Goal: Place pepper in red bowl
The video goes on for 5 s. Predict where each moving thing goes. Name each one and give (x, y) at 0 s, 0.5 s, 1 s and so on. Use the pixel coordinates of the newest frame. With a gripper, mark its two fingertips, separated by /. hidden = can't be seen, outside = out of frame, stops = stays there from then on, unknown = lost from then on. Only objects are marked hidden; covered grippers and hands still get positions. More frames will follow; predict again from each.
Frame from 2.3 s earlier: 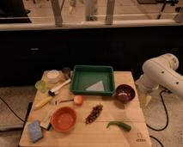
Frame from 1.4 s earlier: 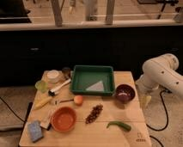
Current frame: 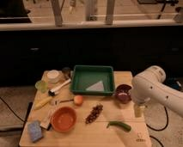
robot's right gripper: (137, 117)/(130, 95) (134, 121)/(126, 99) (133, 124)/(125, 102) (131, 126)/(123, 104) (130, 129)/(122, 108) (129, 131)/(121, 110) (128, 133)/(120, 112) (128, 134)/(120, 113) (128, 135)/(120, 114) stops

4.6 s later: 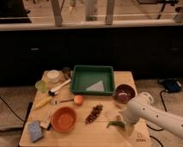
green chili pepper: (120, 126) (120, 126) (120, 126) (119, 125) (119, 125) (119, 124) (121, 126) (121, 125) (121, 124) (120, 122) (117, 122)
robot's right gripper: (128, 136)/(120, 115) (127, 136)/(120, 115) (127, 136)/(120, 115) (127, 135)/(119, 114) (127, 134)/(120, 115) (126, 130)/(122, 121) (126, 126)/(126, 124) (127, 124)/(126, 122) (127, 122)/(126, 119) (126, 120)/(125, 118) (123, 121)/(122, 116)

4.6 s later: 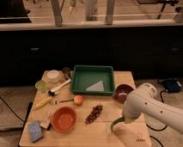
green chili pepper: (120, 122) (117, 122) (114, 121) (111, 121) (109, 122) (107, 122) (105, 121) (102, 121) (100, 121) (97, 121) (94, 121)
robot's right gripper: (125, 120)/(124, 118) (123, 121)/(121, 116) (119, 119)/(118, 117) (117, 120)/(116, 117) (115, 120)/(115, 117) (113, 120)/(113, 117) (111, 120)/(110, 117) (108, 119)/(107, 117) (106, 119)/(106, 116) (104, 119)/(103, 116) (102, 119)/(101, 116)

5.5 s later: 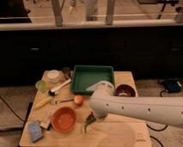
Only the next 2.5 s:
green chili pepper: (91, 122) (87, 122) (85, 123) (80, 124) (75, 125) (72, 125)
robot's right gripper: (98, 119)/(97, 116) (94, 120)/(93, 117) (91, 121)/(90, 118) (87, 122)/(86, 119) (82, 122)/(81, 120) (78, 121)/(78, 119)

